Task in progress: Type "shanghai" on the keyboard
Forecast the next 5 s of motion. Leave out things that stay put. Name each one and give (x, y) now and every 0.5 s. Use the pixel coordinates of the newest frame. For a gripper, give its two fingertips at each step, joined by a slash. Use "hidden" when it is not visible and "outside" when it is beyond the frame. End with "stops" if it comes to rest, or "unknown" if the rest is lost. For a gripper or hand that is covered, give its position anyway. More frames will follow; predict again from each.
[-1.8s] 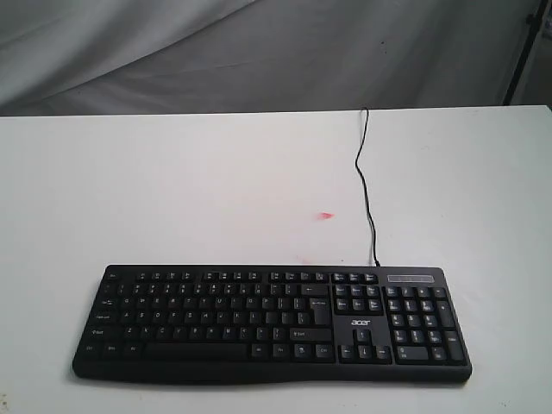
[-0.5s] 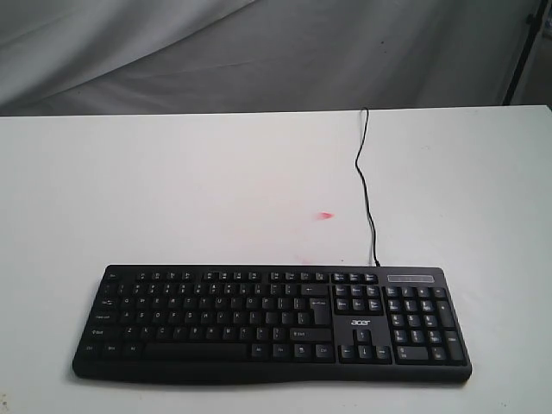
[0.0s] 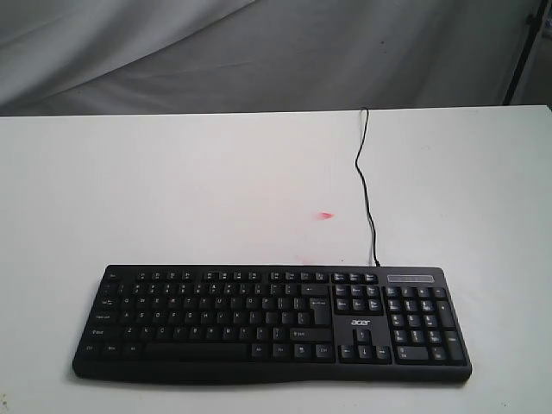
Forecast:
robot's right gripper: outside outside outside outside outside (281, 41)/(281, 41) (221, 153)/(221, 153) (167, 257)/(167, 257) (113, 313)/(113, 313) (117, 320)/(117, 320) (114, 303)/(114, 303)

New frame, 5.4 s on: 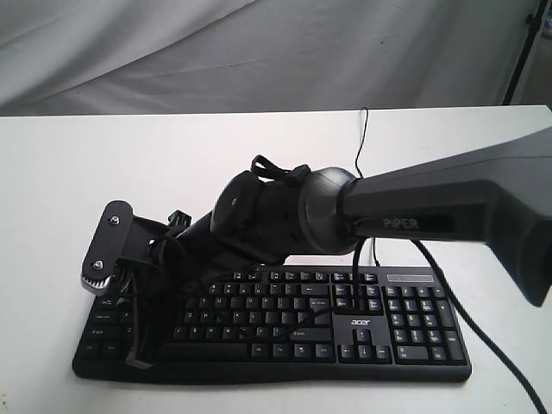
robot's right gripper: (118, 312)/(118, 312) (127, 321)/(127, 321) (128, 320)/(128, 320) (129, 321)/(129, 321) (118, 304)/(118, 304) (122, 314)/(122, 314) (138, 305)/(138, 305) (176, 298)/(176, 298) (195, 303)/(195, 303) (195, 305)/(195, 305) (195, 313)/(195, 313)

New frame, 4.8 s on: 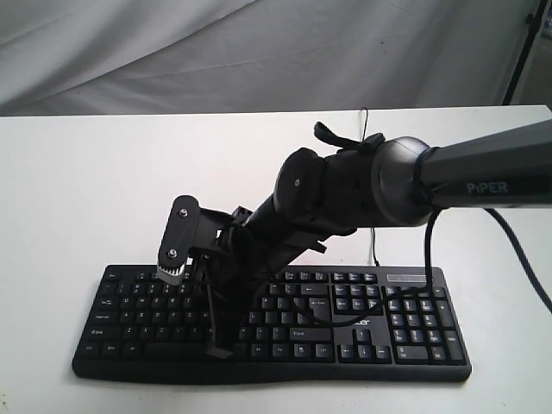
robot's right gripper: (195, 308)/(195, 308) (192, 315)/(192, 315) (195, 320)/(195, 320) (188, 302)/(188, 302) (137, 322)/(137, 322) (96, 313)/(96, 313) (102, 314)/(102, 314) (104, 314)/(104, 314) (108, 317)/(108, 317) stops

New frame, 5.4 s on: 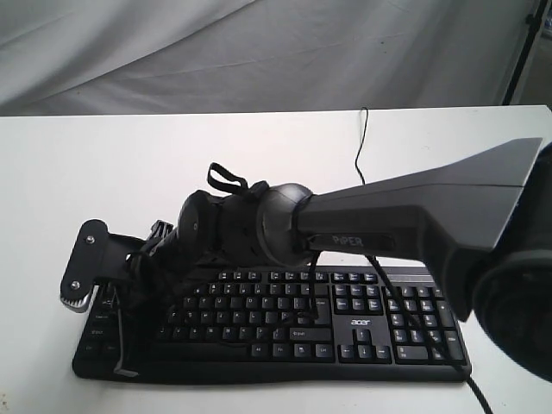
robot's right gripper: (111, 320)/(111, 320) (110, 295)/(110, 295) (177, 294)/(177, 294) (193, 317)/(193, 317) (193, 329)/(193, 329) (194, 331)/(194, 331) (198, 335)/(198, 335) (199, 335)/(199, 335) (197, 329)/(197, 329) (183, 312)/(183, 312) (176, 310)/(176, 310)

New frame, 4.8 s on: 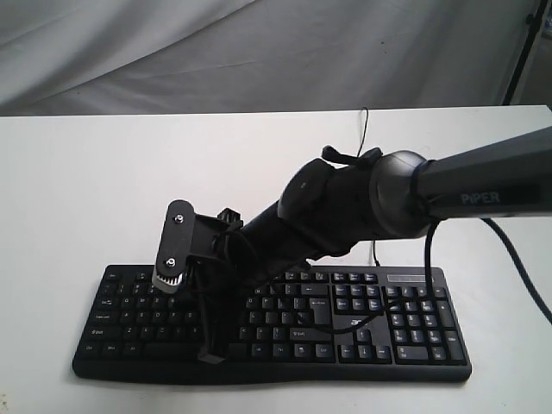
robot's right gripper: (176, 310)/(176, 310) (177, 310)/(177, 310) (174, 309)/(174, 309) (178, 314)/(178, 314) (177, 317)/(177, 317) (178, 317)/(178, 317) (179, 320)/(179, 320) (174, 309)/(174, 309) (177, 311)/(177, 311) (186, 314)/(186, 314) (190, 317)/(190, 317)

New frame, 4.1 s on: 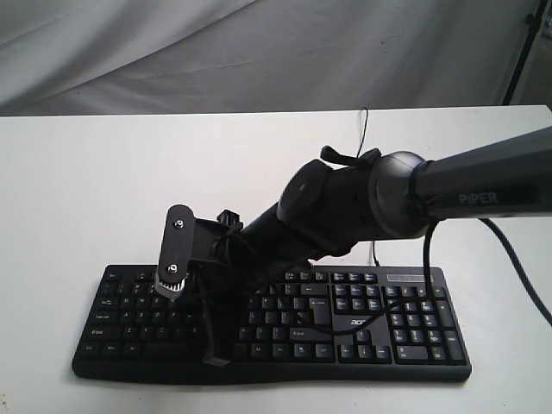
robot's right gripper: (180, 313)/(180, 313) (186, 316)/(186, 316) (190, 317)/(190, 317) (191, 320)/(191, 320) (194, 326)/(194, 326) (191, 316)/(191, 316) (176, 315)/(176, 315) (104, 304)/(104, 304) (99, 308)/(99, 308) (102, 311)/(102, 311) (107, 317)/(107, 317)

